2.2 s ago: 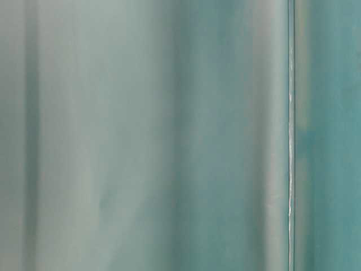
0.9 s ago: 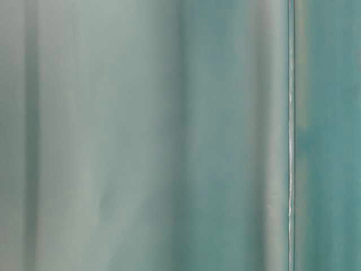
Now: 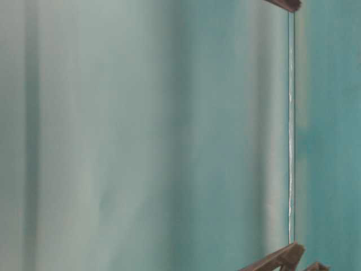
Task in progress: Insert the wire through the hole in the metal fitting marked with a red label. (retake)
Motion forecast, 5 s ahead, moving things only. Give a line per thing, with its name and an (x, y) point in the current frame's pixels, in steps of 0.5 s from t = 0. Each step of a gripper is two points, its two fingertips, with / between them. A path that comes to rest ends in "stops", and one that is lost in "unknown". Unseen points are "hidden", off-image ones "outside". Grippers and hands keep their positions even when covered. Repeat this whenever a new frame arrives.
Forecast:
thin white wire: hidden hidden hidden hidden hidden hidden (317, 66) (294, 63) (290, 61) hidden hidden
left gripper: (301, 246)/(324, 265) (305, 243)/(330, 262) (309, 241)/(335, 259) (309, 241)/(335, 259) (309, 241)/(336, 259) (309, 241)/(336, 259) (290, 233)/(313, 251) (267, 227)/(284, 243) (263, 239)/(277, 262) outside outside
right gripper: (294, 9)/(298, 6) outside outside outside outside outside (314, 63)/(319, 58) (291, 62)/(296, 57) (286, 57)/(292, 52) outside outside

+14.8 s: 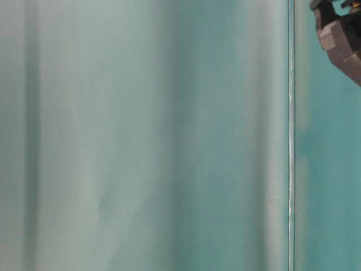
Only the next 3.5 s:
right gripper: outside outside outside outside (356, 108)/(360, 104) (336, 96)/(360, 96) (322, 91)/(358, 94) (321, 91)/(354, 96)

